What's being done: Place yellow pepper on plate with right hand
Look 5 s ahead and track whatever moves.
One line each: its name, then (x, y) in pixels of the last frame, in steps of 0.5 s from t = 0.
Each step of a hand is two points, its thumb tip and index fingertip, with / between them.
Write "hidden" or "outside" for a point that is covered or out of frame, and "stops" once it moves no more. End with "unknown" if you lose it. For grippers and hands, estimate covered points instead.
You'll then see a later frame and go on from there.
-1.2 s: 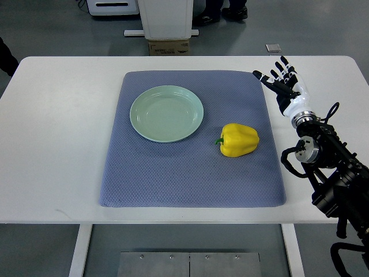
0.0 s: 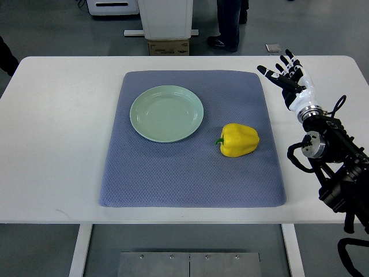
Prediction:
yellow bell pepper: (239, 140) (239, 140) (239, 140) (239, 140) (239, 140) (239, 140) (239, 140) (236, 141) (237, 136) (212, 103) (184, 99)
black and white robot hand: (258, 68)/(287, 50) (258, 70)/(282, 43) (257, 73)/(277, 37) (248, 98)/(256, 54) (233, 137)/(225, 86) (232, 143)/(223, 97) (230, 150)/(220, 106) (227, 156)/(216, 115) (226, 145)/(219, 121) (200, 112)/(195, 87) (171, 109)/(168, 84)

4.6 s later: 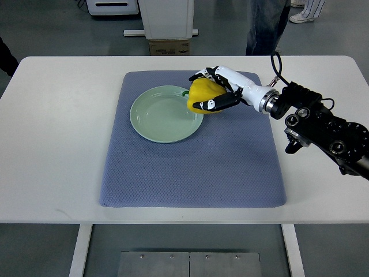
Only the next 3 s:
yellow bell pepper: (206, 96) (179, 100) (175, 110) (175, 116) (175, 120) (175, 123) (175, 123)
black and white robot hand: (193, 105)/(189, 80) (166, 109)/(163, 84) (161, 120)/(157, 95) (162, 127)/(157, 102) (162, 119)/(161, 82) (169, 104)/(175, 56) (201, 78)/(223, 42)

